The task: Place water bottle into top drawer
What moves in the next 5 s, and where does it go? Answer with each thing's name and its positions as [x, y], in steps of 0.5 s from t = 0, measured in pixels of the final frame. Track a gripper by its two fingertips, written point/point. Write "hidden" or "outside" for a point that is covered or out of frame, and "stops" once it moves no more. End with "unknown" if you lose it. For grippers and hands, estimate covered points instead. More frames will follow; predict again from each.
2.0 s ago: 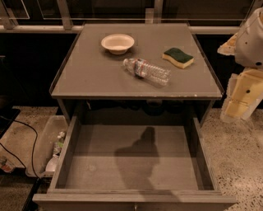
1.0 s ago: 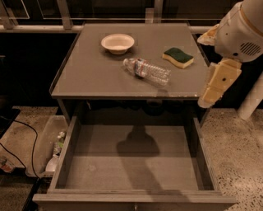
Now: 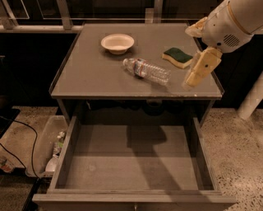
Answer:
clear plastic water bottle: [148, 71] [148, 71] [148, 71] [148, 71] [148, 71] [148, 71] [148, 71] [148, 70] [147, 70] [151, 76] [154, 81]
robot gripper: [185, 87]/[186, 31] [172, 82]/[175, 32] [159, 77]/[165, 35] [150, 80]/[159, 43] [143, 84]/[155, 49] [142, 86]/[157, 52] [142, 85]/[155, 58] [143, 80]/[151, 62] [145, 78]/[151, 64] [149, 84]/[155, 68] [152, 90]/[160, 73]

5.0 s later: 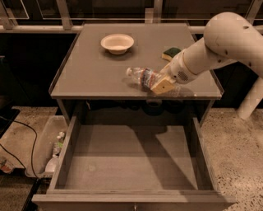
clear plastic water bottle: [154, 81] [162, 91] [171, 104] [167, 123] [159, 129] [149, 137] [144, 145] [141, 143] [140, 143] [140, 144] [139, 147]
robot gripper: [152, 90]/[160, 73] [160, 101]/[168, 82] [168, 115]/[175, 96] [163, 133]/[171, 115] [156, 138]/[163, 120] [147, 146]/[154, 129] [142, 154]/[149, 137] [139, 153]/[146, 137] [137, 152]/[145, 137] [137, 154]/[144, 137] [135, 162]/[147, 134]

